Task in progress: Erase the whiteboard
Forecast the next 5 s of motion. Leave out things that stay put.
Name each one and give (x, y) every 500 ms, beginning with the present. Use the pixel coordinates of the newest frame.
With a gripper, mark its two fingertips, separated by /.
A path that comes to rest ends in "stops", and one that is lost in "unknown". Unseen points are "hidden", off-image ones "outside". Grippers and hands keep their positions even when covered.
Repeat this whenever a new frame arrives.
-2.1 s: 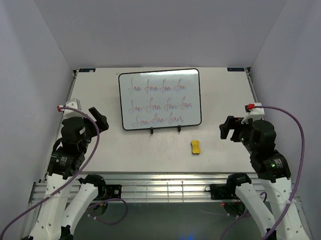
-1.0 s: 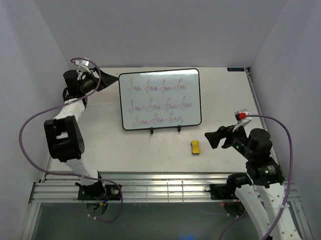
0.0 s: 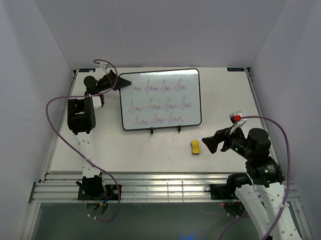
black-framed whiteboard: (160, 100) (160, 100) (160, 99) (159, 97) (161, 92) (167, 91) (155, 110) (150, 133) (150, 143) (151, 147) (152, 148)
robot's left gripper: (131, 84)/(131, 82) (130, 79)/(130, 79) (130, 79)/(130, 79) (129, 74)/(129, 73) (129, 65)/(129, 65) (137, 58)/(137, 58) (117, 83)/(117, 83) (117, 104)/(118, 104) (119, 116)/(120, 116) stops
robot's right gripper: (203, 138)/(216, 131) (202, 138)/(216, 131) (202, 138)/(216, 131) (202, 138)/(216, 131) (203, 137)/(217, 131) (203, 135)/(218, 131) (211, 130)/(227, 126) (203, 136)/(216, 135) (193, 144)/(206, 143) (192, 147)/(203, 145) (193, 146)/(200, 145)

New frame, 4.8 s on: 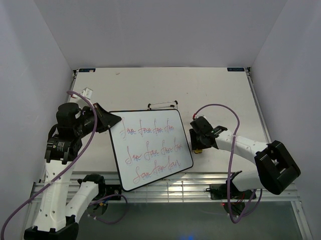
black-framed whiteboard: (151, 148) (154, 149) (156, 153) (162, 156) (164, 156) (165, 155) (165, 155) (165, 155) (166, 155) (167, 156) (168, 158)
yellow eraser: (197, 146) (198, 145) (201, 142) (187, 140) (161, 142) (137, 144) (142, 140) (140, 139) (145, 132) (143, 131) (145, 136)
robot's left gripper: (119, 118)/(120, 118) (121, 118)/(122, 118) (124, 121)/(125, 121) (131, 127)/(131, 127) (134, 128)/(134, 128) (134, 128)/(134, 128) (133, 129)/(134, 129) (133, 130)/(134, 129) (134, 130)/(135, 129) (134, 133)/(135, 132) (134, 134)/(136, 133)
robot's right gripper: (193, 147)/(201, 146) (194, 144)/(200, 144) (196, 144)/(202, 143) (190, 138)/(195, 137) (150, 141)/(155, 138) (135, 144)/(140, 141) (146, 138)/(151, 135) (137, 140)/(141, 137) (143, 132)/(147, 130) (140, 131)/(145, 128) (143, 137)/(148, 134)

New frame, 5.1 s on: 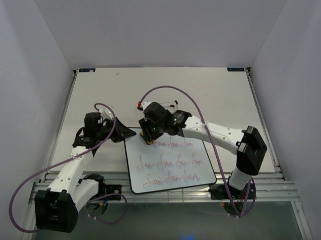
yellow eraser: (147, 137) (137, 145) (156, 144) (169, 141) (155, 140) (181, 140) (167, 145) (180, 143) (191, 138) (184, 137) (172, 140)
robot's right gripper: (144, 139)/(149, 135) (135, 147)/(139, 143) (152, 146)/(156, 143) (169, 143)/(174, 141) (147, 140)/(151, 138) (183, 140)/(188, 139) (161, 147)/(165, 145) (184, 143)/(188, 143) (192, 138)/(196, 139) (180, 137)/(184, 136) (177, 140)/(181, 139)

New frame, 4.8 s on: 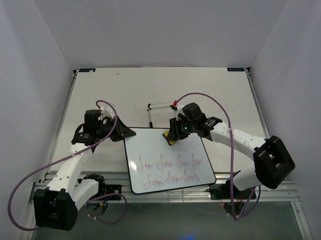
yellow eraser: (170, 137) (177, 146) (148, 159) (147, 162) (163, 161) (137, 168) (171, 164) (187, 160) (184, 155) (194, 156) (199, 156)
robot's right gripper: (168, 139)/(172, 138) (183, 145)/(187, 144) (140, 161)/(144, 158) (146, 162)/(151, 158) (165, 161)/(170, 158) (131, 169)/(136, 165) (173, 164)/(178, 162) (180, 161)/(184, 159) (185, 155)/(190, 154) (196, 157)/(202, 157) (196, 156)/(201, 157)

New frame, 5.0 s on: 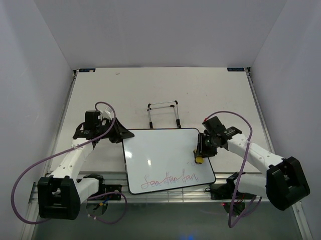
yellow eraser: (199, 156) (192, 157) (175, 159) (196, 163) (185, 168) (163, 171) (140, 176) (153, 180) (178, 181) (173, 178) (140, 175)
robot's right gripper: (196, 156)/(201, 156) (189, 157)/(193, 157) (173, 159)/(177, 158) (195, 162)/(200, 162) (183, 168)/(187, 167) (156, 171)/(161, 168) (135, 178)/(140, 174) (142, 183)/(147, 180) (178, 181)/(183, 180) (169, 177)/(174, 175) (136, 176)/(141, 172)

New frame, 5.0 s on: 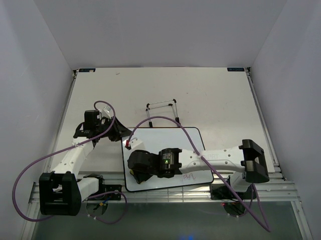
yellow eraser: (137, 175) (175, 172) (162, 175) (140, 182) (146, 184) (161, 183) (146, 182) (140, 182) (179, 178) (187, 176) (181, 172)
robot's right gripper: (135, 176)/(140, 172) (172, 172)/(177, 171) (160, 173)/(165, 171) (134, 183)/(138, 179) (141, 184)/(147, 181) (163, 182)/(168, 180) (141, 181)/(147, 178) (133, 179)/(139, 176) (177, 177)/(182, 177) (185, 175)/(190, 175) (176, 170)/(181, 169)

